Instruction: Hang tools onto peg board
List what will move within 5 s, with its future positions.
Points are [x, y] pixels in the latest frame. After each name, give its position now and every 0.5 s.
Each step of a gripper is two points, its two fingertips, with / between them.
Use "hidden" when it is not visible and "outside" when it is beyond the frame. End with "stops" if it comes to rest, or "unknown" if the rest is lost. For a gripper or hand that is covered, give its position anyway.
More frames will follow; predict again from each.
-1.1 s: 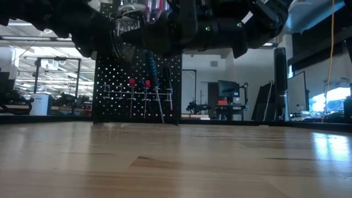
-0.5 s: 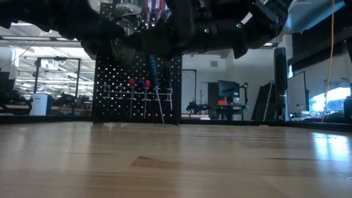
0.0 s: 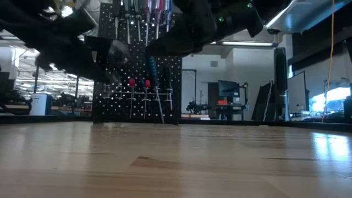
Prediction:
clear safety glasses: [114, 63] [121, 70] [122, 77] [120, 83] [117, 88] [116, 93] [115, 98] [115, 102] stops
robot's left gripper: [109, 79]/[109, 79] [118, 90]/[118, 90] [116, 93]/[116, 93] [113, 99]/[113, 99] [116, 101]/[116, 101] [116, 103]/[116, 103] [116, 104]/[116, 105] [114, 114]/[114, 114] [115, 111]/[116, 112] [101, 104]/[101, 106] [97, 78]/[93, 73]

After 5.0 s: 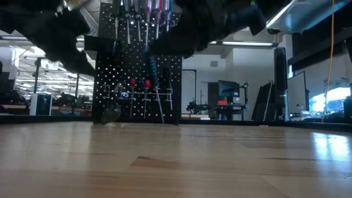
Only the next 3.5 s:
robot's left gripper: [97, 78]/[93, 73] [83, 45]/[82, 45] [83, 38]/[83, 37] [81, 44]/[81, 44] [82, 46]/[82, 46] [82, 44]/[82, 44] [92, 48]/[92, 48] [93, 49]/[93, 49]
robot's right gripper: [151, 49]/[150, 53] [183, 17]/[183, 19] [226, 18]/[226, 18] [251, 28]/[251, 29] [267, 37]/[267, 37] [274, 37]/[274, 37] [274, 38]/[274, 39] [273, 56]/[273, 56]

